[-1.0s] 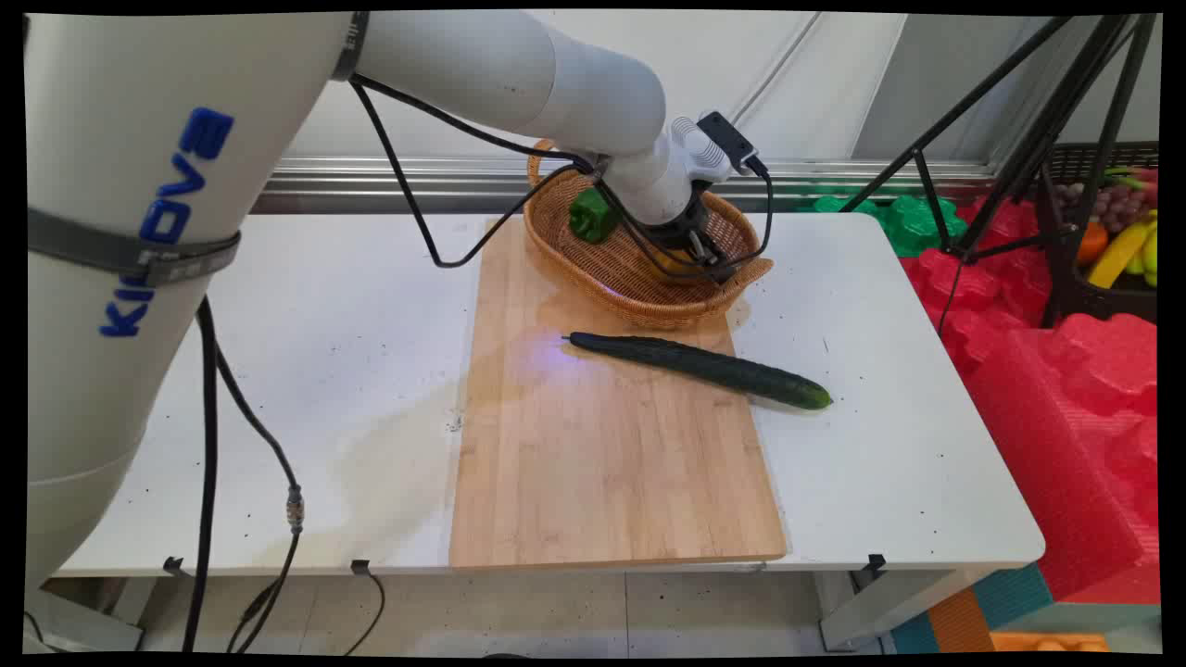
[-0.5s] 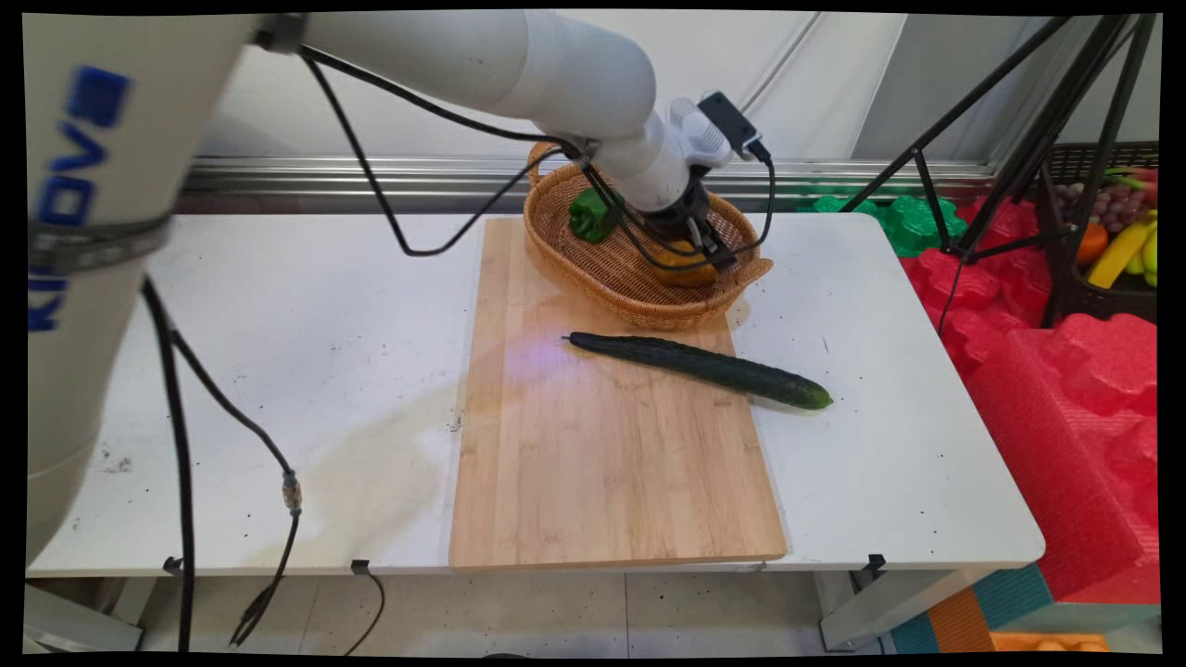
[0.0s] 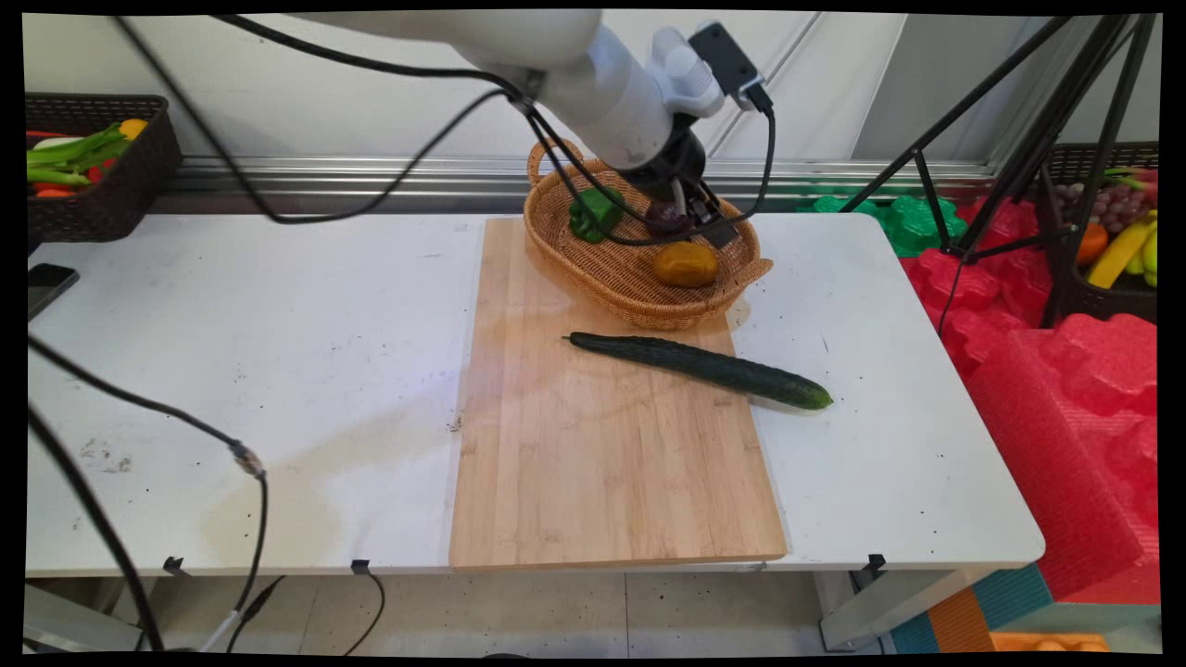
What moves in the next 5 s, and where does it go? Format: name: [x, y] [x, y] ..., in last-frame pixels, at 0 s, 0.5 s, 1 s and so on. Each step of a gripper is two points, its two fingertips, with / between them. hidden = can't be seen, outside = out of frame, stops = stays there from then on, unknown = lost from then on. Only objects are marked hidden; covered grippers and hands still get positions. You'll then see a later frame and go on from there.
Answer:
long green cucumber: [704, 367] [704, 367] [704, 367] [704, 367] [704, 367] [704, 367] [704, 367] [704, 367] [703, 367] [696, 367] [684, 348]
black two-finger gripper: [725, 245]/[682, 215] [693, 275]/[662, 236] [658, 318]/[644, 270] [646, 345]/[643, 291] [674, 365]/[674, 309] [706, 388]/[704, 332] [724, 407]/[720, 352] [728, 416]/[724, 360] [725, 418]/[722, 365] [719, 400]/[718, 367] [706, 380]/[706, 350]

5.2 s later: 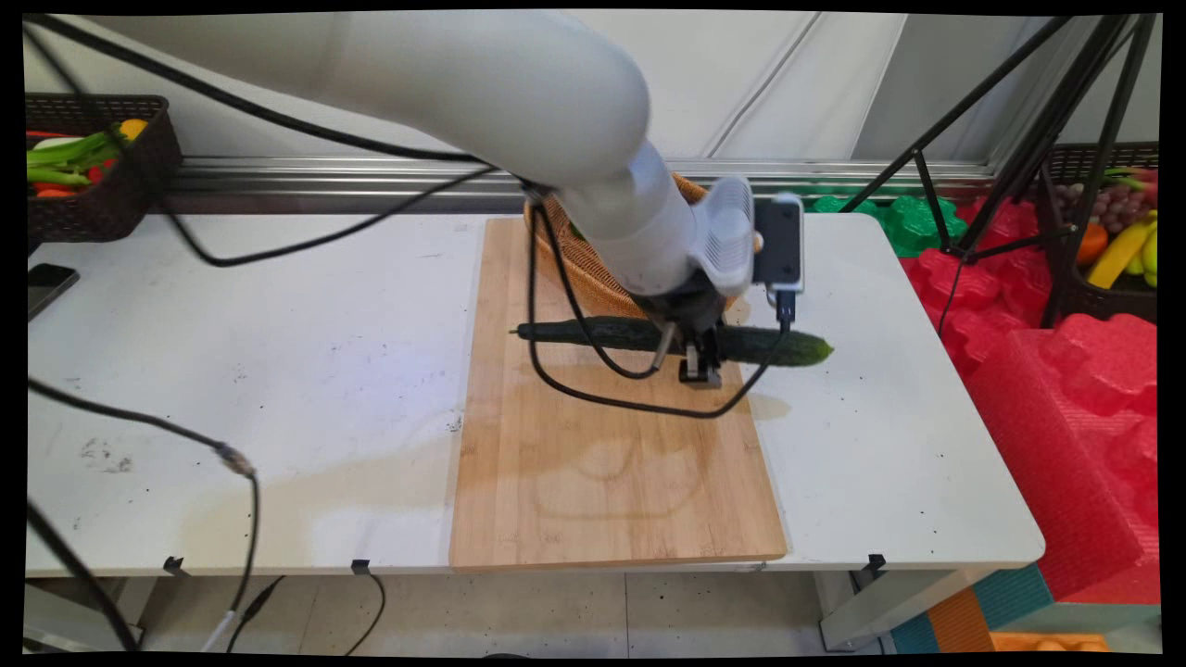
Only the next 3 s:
long green cucumber: [678, 339] [656, 272] [639, 234] [624, 210] [612, 194] [611, 200] [615, 204]
black two-finger gripper: [700, 372]/[700, 341] [694, 293]/[682, 265] [685, 246]/[669, 220] [674, 214]/[658, 191] [667, 193]/[651, 173] [666, 206]/[656, 185] [667, 221]/[662, 196]

